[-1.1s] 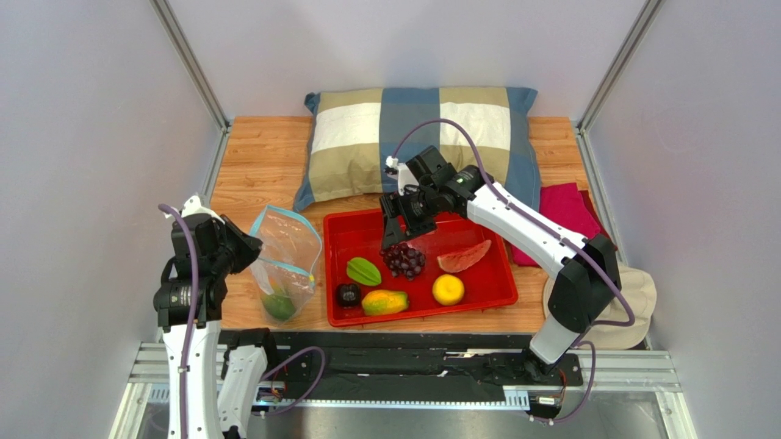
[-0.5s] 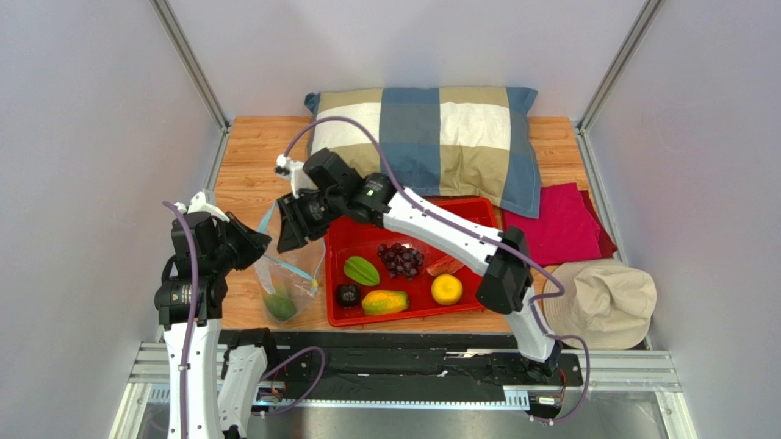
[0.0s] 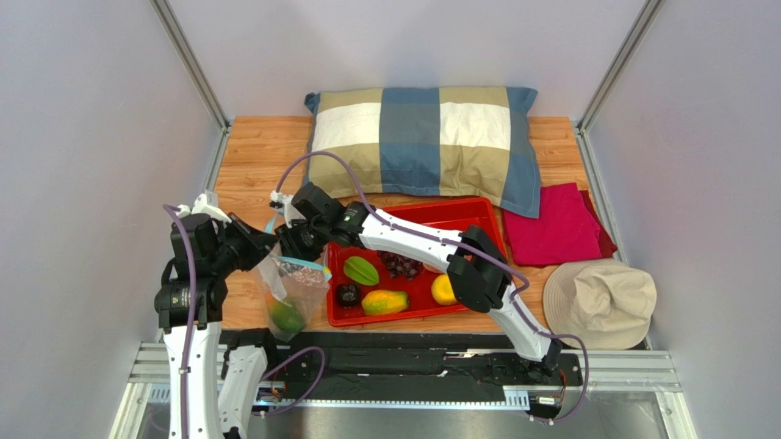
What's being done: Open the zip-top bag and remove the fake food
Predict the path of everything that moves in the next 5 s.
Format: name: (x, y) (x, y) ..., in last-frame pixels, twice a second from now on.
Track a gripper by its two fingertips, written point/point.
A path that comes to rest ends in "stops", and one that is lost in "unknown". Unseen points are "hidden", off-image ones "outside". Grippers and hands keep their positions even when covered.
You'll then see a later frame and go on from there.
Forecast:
clear zip-top bag with blue seal: (293, 280) (297, 290) (299, 254) (299, 251) (299, 255) (299, 255) (302, 253) (301, 247) (302, 236) (300, 248) (296, 263)
green and orange mango: (286, 316) (290, 326) (288, 294) (288, 287) (287, 284) (286, 282) (291, 272) (297, 257) (301, 236) (299, 250) (298, 255)
robot's left gripper: (277, 237)/(277, 237) (281, 243)/(285, 239) (265, 276)/(268, 270) (278, 305)/(281, 299) (277, 300)/(279, 297) (262, 290)/(263, 288) (280, 278)/(281, 277) (264, 265)/(270, 257) (262, 263)/(272, 251) (268, 214)/(286, 195) (276, 228)/(292, 213)
robot's right gripper: (281, 276)/(286, 272) (288, 292)/(295, 286) (286, 249)/(294, 245) (286, 261)/(295, 257) (283, 275)/(296, 267) (283, 275)/(296, 268) (285, 276)/(298, 269) (288, 265)/(300, 261) (297, 225)/(310, 226) (288, 252)/(303, 250) (286, 253)/(301, 251)

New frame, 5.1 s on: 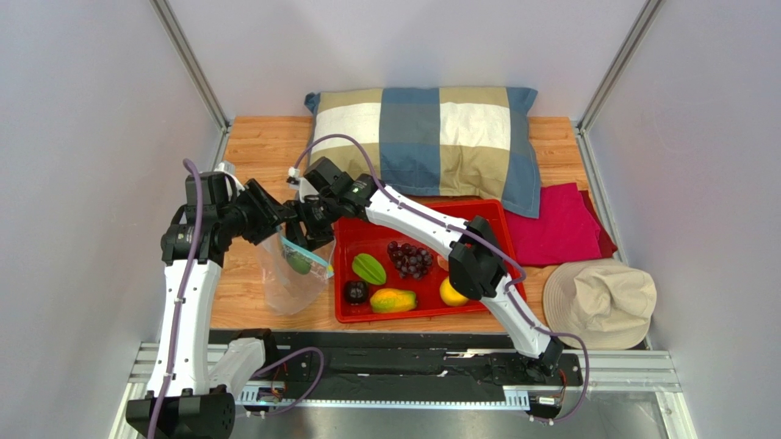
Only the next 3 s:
clear zip-top bag with blue seal: (295, 265) (284, 269) (286, 268) (285, 267) (282, 267) (278, 255) (278, 255)
green and orange mango: (298, 256) (305, 261) (306, 248) (320, 222) (350, 222) (381, 244) (381, 250)
robot's left gripper: (280, 225)/(292, 214) (287, 227)/(294, 221) (274, 236)/(286, 227) (279, 251)/(294, 239) (285, 257)/(300, 243) (279, 223)/(296, 212) (283, 240)/(308, 227)
robot's right gripper: (286, 254)/(302, 252) (293, 262)/(310, 260) (295, 255)/(311, 254) (299, 234)/(314, 233) (344, 221)/(360, 218) (371, 250)/(388, 245) (373, 250)/(402, 239)

